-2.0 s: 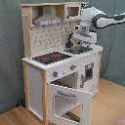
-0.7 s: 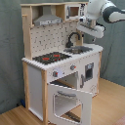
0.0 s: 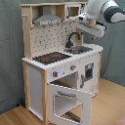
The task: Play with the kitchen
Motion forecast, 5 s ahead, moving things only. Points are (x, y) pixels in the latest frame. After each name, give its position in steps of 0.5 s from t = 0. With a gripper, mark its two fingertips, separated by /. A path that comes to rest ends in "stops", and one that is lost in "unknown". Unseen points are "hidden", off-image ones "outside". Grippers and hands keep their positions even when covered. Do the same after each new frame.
gripper: (82, 35)/(92, 39) (81, 36)/(91, 41) (80, 36)/(90, 41) (80, 33)/(91, 39) (80, 32)/(91, 37) (78, 32)/(89, 38) (75, 33)/(86, 39) (73, 34)/(83, 40) (73, 36)/(82, 41) (74, 38)/(83, 43) (76, 41)/(84, 46)

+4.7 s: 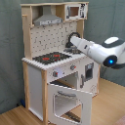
gripper: (75, 39)/(83, 44) (77, 42)/(85, 47) (79, 45)/(86, 49) (81, 46)/(87, 50) (83, 48)/(89, 52) (85, 52)/(90, 56) (86, 56)/(91, 60) (87, 57)/(91, 62) (86, 58)/(90, 64) (86, 60)/(89, 66) (85, 62)/(87, 69)

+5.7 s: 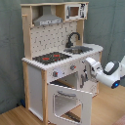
gripper: (82, 62)/(84, 69) (80, 62)/(80, 70) (79, 63)/(78, 71) (77, 63)/(76, 72) (74, 62)/(73, 71) (72, 64)/(73, 73) (71, 64)/(72, 73) (70, 64)/(72, 72) (71, 67)/(71, 68) stops

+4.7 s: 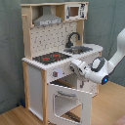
gripper: (71, 68)/(71, 68) (71, 68)/(71, 68) (71, 68)/(71, 68) (72, 68)/(72, 68) (72, 68)/(72, 68) (72, 68)/(72, 68) (72, 68)/(72, 68) (70, 69)/(73, 67) (68, 69)/(76, 67) (69, 66)/(76, 65) (71, 63)/(78, 63)

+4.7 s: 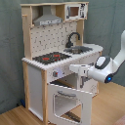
gripper: (70, 65)/(77, 65) (72, 61)/(79, 61) (74, 56)/(81, 58) (75, 51)/(80, 55) (74, 43)/(79, 49) (74, 44)/(77, 51) (72, 46)/(75, 54) (72, 49)/(73, 57) (72, 51)/(72, 60) (73, 55)/(72, 65) (72, 63)/(70, 73)

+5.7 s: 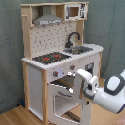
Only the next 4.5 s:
white oven door with window: (69, 108) (69, 108) (69, 108) (69, 108) (69, 108) (69, 108) (69, 108) (70, 106) (70, 104) (68, 100)
gripper: (69, 75)/(68, 86) (67, 83)/(66, 94) (64, 93)/(64, 104) (61, 103)/(62, 113) (59, 110)/(61, 119) (61, 111)/(64, 120) (65, 108)/(68, 117) (70, 103)/(72, 112) (75, 99)/(77, 107) (74, 91)/(76, 100)

